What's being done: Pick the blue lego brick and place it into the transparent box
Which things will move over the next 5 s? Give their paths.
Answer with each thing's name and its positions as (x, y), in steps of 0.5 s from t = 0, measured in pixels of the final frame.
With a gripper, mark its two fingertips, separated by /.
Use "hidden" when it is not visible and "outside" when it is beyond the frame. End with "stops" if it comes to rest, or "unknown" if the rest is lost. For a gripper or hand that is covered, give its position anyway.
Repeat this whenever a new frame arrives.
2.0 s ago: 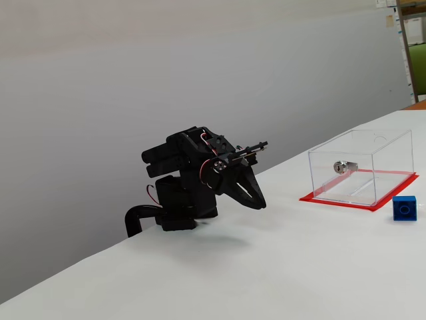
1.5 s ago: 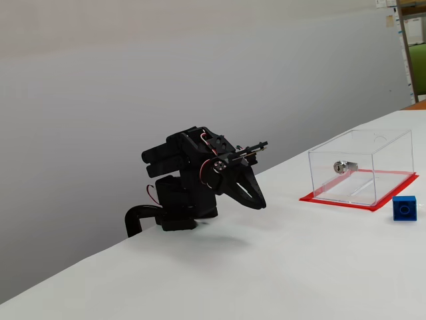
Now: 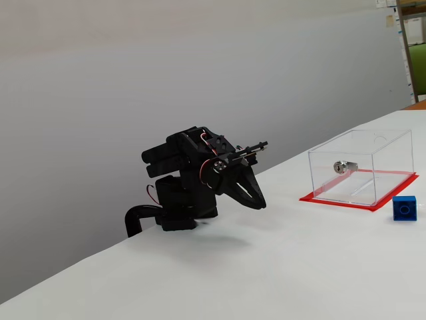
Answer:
robot gripper: (260, 207)/(264, 205) (260, 207)/(264, 205) (260, 207)/(264, 205) (260, 207)/(264, 205) (262, 204)/(267, 202) (264, 201)/(269, 199) (267, 197)/(272, 195) (292, 189)/(296, 187) (318, 181)/(321, 179) (343, 173)/(345, 171) (366, 170)/(372, 162)

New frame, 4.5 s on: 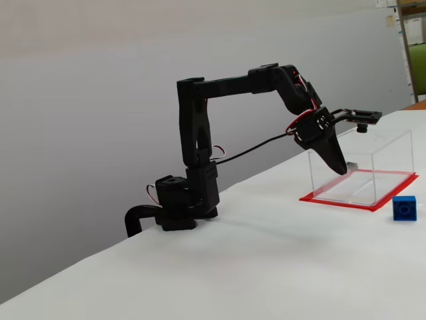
blue lego brick: (405, 208) (405, 208) (405, 208) (405, 208) (405, 208) (405, 208) (405, 208) (403, 207) (404, 192) (407, 169) (410, 147)
robot gripper: (343, 173)/(345, 171) (366, 170)/(372, 162) (388, 168)/(395, 156) (400, 181)/(402, 170) (400, 199)/(401, 188) (403, 207)/(405, 195) (406, 215)/(408, 202) (407, 212)/(408, 202) (408, 197)/(410, 189) (411, 173)/(412, 166) (414, 149)/(415, 143)

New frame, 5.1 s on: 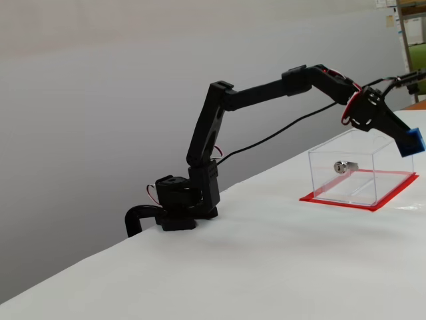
blue lego brick: (410, 142) (392, 127) (373, 112) (359, 101) (359, 109) (363, 136) (368, 168) stops
robot gripper: (414, 145)/(415, 138) (396, 129)/(396, 124) (377, 113)/(376, 110) (363, 102)/(361, 101) (363, 109)/(361, 107) (365, 110)/(362, 108) (367, 111)/(363, 108) (365, 104)/(362, 103) (360, 90)/(358, 89) (347, 78)/(346, 76) (309, 116)/(311, 114)

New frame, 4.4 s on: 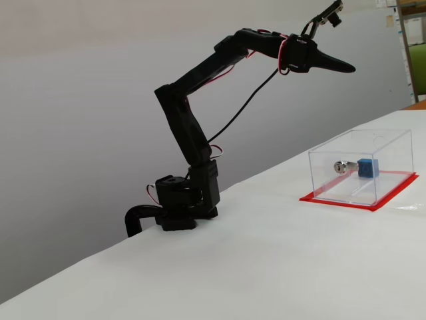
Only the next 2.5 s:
robot gripper: (354, 70)/(353, 69) (316, 108)/(318, 107) (278, 147)/(283, 145) (272, 187)/(276, 185) (268, 201)/(272, 199) (264, 204)/(269, 202)

